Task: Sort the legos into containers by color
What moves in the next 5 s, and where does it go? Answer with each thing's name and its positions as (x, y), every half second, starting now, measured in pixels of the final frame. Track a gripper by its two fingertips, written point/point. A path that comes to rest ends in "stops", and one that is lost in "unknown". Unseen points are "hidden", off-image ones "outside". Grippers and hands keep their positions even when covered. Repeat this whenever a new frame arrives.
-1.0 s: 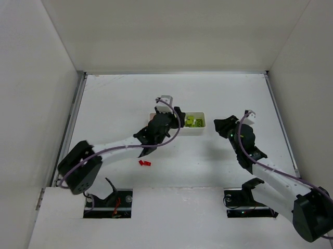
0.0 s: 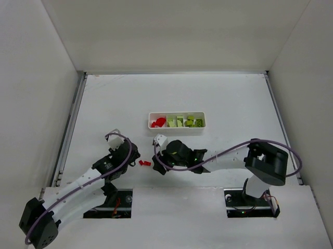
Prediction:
red rectangular lego brick: (147, 163) (147, 163) hidden hidden (158, 123) hidden (158, 125) (158, 125) hidden hidden (158, 125)
tiny red lego piece: hidden (138, 156) (138, 156) (138, 156) hidden hidden hidden hidden hidden hidden (156, 120)
robot's left gripper: (128, 154)/(136, 150) (128, 155)/(134, 150) (128, 156)/(134, 151) (129, 157)/(135, 152) (132, 155)/(139, 151) (134, 155)/(140, 152) (136, 154)/(141, 152) (137, 155)/(140, 154) (153, 126)/(156, 125) (153, 118)/(160, 116) (129, 127)/(138, 122)
robot's right gripper: (153, 168)/(160, 159) (148, 167)/(154, 158) (145, 166)/(148, 160) (151, 160)/(152, 158) (157, 117)/(159, 116) (154, 119)/(161, 117) (165, 123)/(173, 121) (174, 121)/(181, 119) (186, 130)/(192, 129) (184, 135)/(189, 134) (154, 160)/(161, 155)

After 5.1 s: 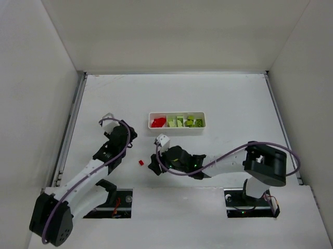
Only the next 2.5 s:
small red lego brick: (141, 163) hidden hidden hidden hidden (164, 125)
robot's left gripper: (124, 134)/(132, 128) (117, 145)/(124, 138) (118, 145)/(125, 138) (119, 146)/(129, 136) (119, 148)/(133, 136) (122, 149)/(137, 139)
robot's right gripper: (149, 165)/(156, 158) (138, 163)/(144, 158) (140, 162)/(142, 160) (148, 137)/(150, 136) (156, 124)/(162, 122) (178, 123)/(187, 121)

